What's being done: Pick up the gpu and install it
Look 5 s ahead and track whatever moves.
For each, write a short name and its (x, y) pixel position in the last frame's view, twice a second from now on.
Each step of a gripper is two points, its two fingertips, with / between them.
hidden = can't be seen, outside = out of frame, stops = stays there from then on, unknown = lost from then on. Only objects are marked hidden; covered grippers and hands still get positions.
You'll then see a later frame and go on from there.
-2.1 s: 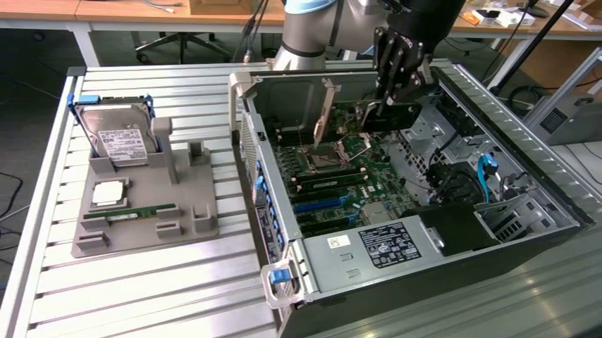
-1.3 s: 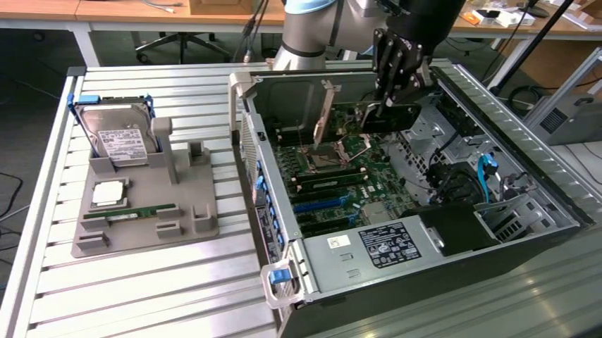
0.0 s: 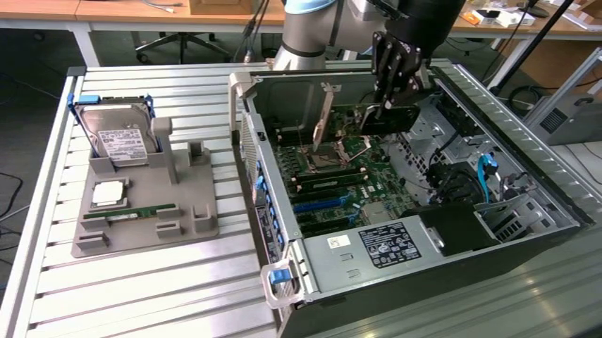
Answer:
graphics card with metal bracket: (369, 120) (369, 121) (368, 122) (368, 123) (367, 124) (367, 126) (365, 129) stops
gripper: (378, 105)/(383, 113) (378, 106)/(382, 113) (377, 106)/(382, 114) (377, 107)/(382, 115) (377, 108)/(381, 115) (376, 111)/(380, 118) (375, 112)/(379, 120) stops

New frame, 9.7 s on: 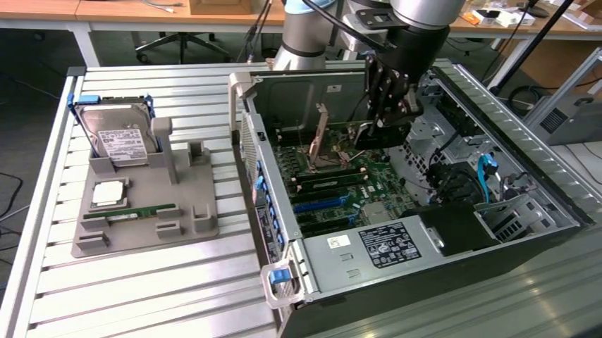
gripper: (371, 122)/(375, 129) (371, 122)/(375, 130) (369, 123)/(373, 131) (369, 124)/(373, 132) (369, 126)/(373, 134) (369, 128)/(373, 136) (369, 129)/(373, 137) stops

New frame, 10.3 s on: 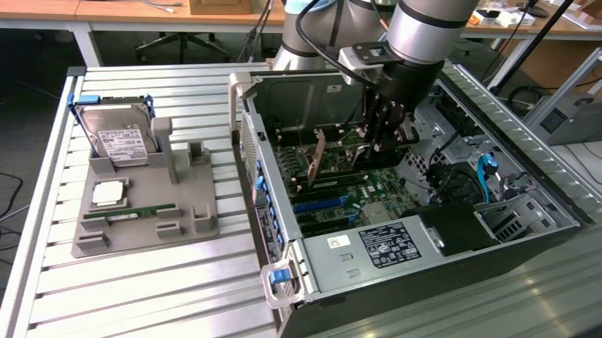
graphics card with metal bracket: (358, 160) (358, 161) (358, 162) (358, 163) (357, 165) (357, 166) (355, 167) (353, 168) (351, 169) (349, 169) (346, 171)
gripper: (369, 144)/(372, 152) (369, 145)/(373, 153) (369, 146)/(373, 154) (369, 147)/(373, 155) (369, 148)/(373, 157) (368, 150)/(372, 158) (366, 151)/(370, 159) (365, 152)/(369, 160) (363, 153)/(367, 161) (360, 153)/(364, 162) (358, 154)/(362, 162)

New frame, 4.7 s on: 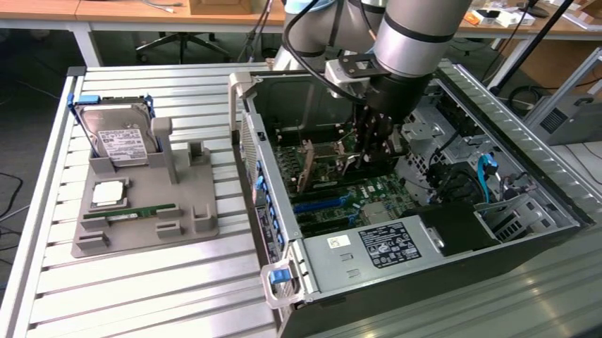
graphics card with metal bracket: (347, 170) (346, 171) (344, 173) (343, 175) (342, 176) (341, 178) (337, 181) (334, 183) (331, 185) (328, 187) (327, 188)
gripper: (359, 154)/(363, 162) (357, 154)/(361, 163) (355, 156)/(359, 164) (355, 158)/(359, 166) (355, 160)/(358, 169) (355, 163)/(359, 171) (350, 165)/(354, 173) (347, 168)/(351, 176) (345, 169)/(348, 178) (342, 171)/(346, 179) (340, 172)/(343, 180)

